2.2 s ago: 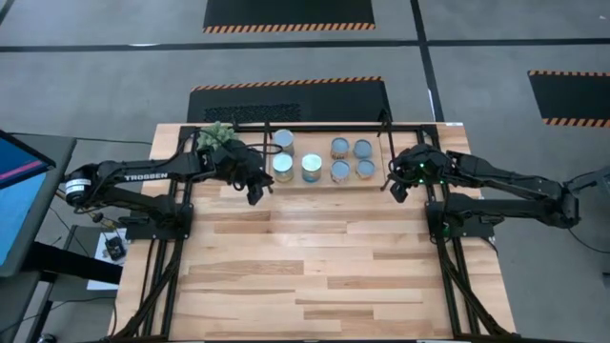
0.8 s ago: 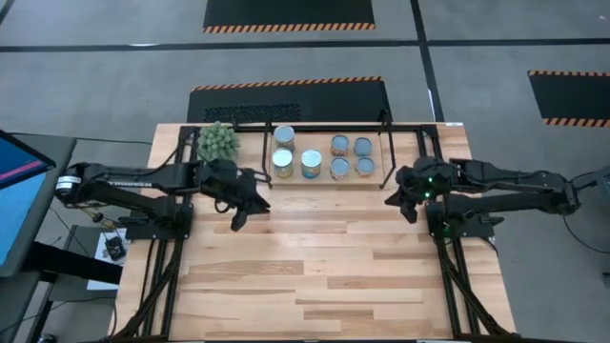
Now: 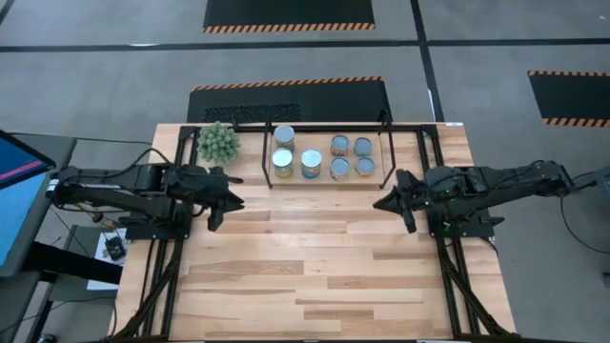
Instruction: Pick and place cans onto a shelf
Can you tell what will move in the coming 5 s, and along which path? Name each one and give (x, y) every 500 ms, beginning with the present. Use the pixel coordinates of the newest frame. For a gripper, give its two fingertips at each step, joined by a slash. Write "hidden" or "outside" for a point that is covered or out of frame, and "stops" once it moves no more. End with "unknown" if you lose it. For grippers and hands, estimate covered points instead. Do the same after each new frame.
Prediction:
robot's left gripper: (243, 203)/(244, 207) (237, 199)/(236, 204) (237, 192)/(237, 196) (239, 188)/(239, 192) (236, 185)/(235, 189) (235, 184)/(234, 187) (235, 184)/(234, 187) (230, 181)/(230, 185) (235, 184)/(235, 187) (239, 194)/(239, 198) (239, 196)/(239, 200)
robot's right gripper: (374, 209)/(374, 207) (381, 211)/(380, 209) (384, 212)/(384, 210) (388, 214)/(387, 212) (391, 213)/(390, 211) (389, 202)/(389, 200) (384, 206)/(383, 203) stops

